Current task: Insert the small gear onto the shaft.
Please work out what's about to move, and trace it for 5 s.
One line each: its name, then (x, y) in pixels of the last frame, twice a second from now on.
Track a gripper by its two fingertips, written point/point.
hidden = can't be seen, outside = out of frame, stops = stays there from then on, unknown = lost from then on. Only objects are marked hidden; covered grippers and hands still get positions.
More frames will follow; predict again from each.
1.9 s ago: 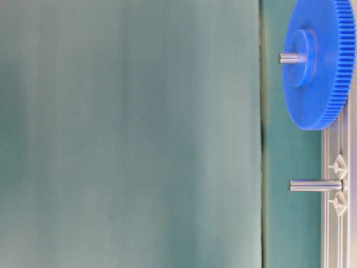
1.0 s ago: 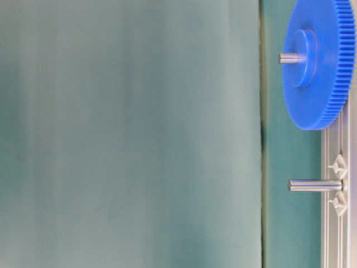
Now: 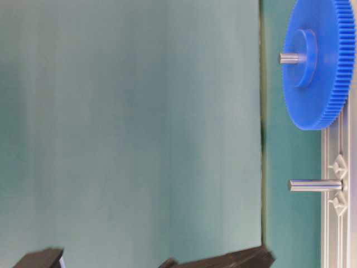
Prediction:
black robot gripper: (274, 259)/(269, 253) (317, 234)/(313, 229) (356, 213)/(356, 209) (356, 208)/(356, 204) (356, 205)/(356, 202) (356, 207)/(356, 203) (356, 207)/(356, 200) (356, 208)/(356, 196) (356, 212)/(356, 198) (356, 210)/(356, 198) (356, 207)/(356, 197)

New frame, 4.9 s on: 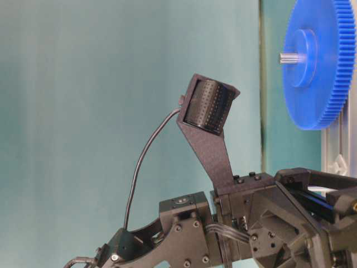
small blue gear: hidden hidden hidden hidden (356, 187) (339, 193) (294, 184) (250, 184) (236, 182) (238, 181) (253, 181)
black robot gripper: (356, 207)/(356, 197) (356, 207)/(356, 198) (356, 208)/(356, 199) (356, 207)/(356, 198) (356, 204)/(356, 193) (347, 201)/(319, 189) (291, 187)/(268, 180) (242, 185)/(227, 180) (228, 181)/(217, 179) (232, 179)/(221, 178) (249, 178)/(237, 178)

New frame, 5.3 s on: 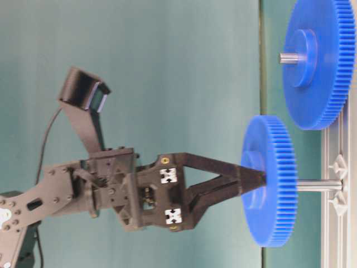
small blue gear: (269, 181) (291, 186) (291, 185) (289, 186) (290, 187) (291, 188) (289, 188) (291, 187) (300, 187) (309, 187) (317, 187)
black robot gripper: (266, 179)/(254, 178) (288, 184)/(275, 183) (288, 183)/(275, 182) (287, 182)/(274, 181) (287, 185)/(274, 184) (288, 189)/(275, 186) (284, 192)/(272, 189) (276, 195)/(265, 191) (247, 192)/(237, 187) (218, 189)/(209, 183) (191, 188)/(184, 181)

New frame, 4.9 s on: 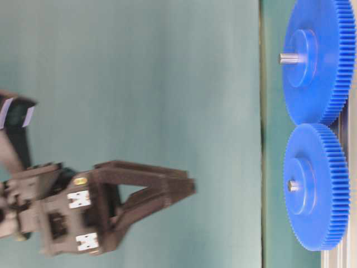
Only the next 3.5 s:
black robot gripper: (195, 186)/(187, 180) (176, 194)/(171, 185) (168, 196)/(165, 186) (169, 195)/(166, 186) (171, 195)/(168, 186) (173, 195)/(171, 185) (176, 194)/(173, 185) (180, 193)/(176, 184)

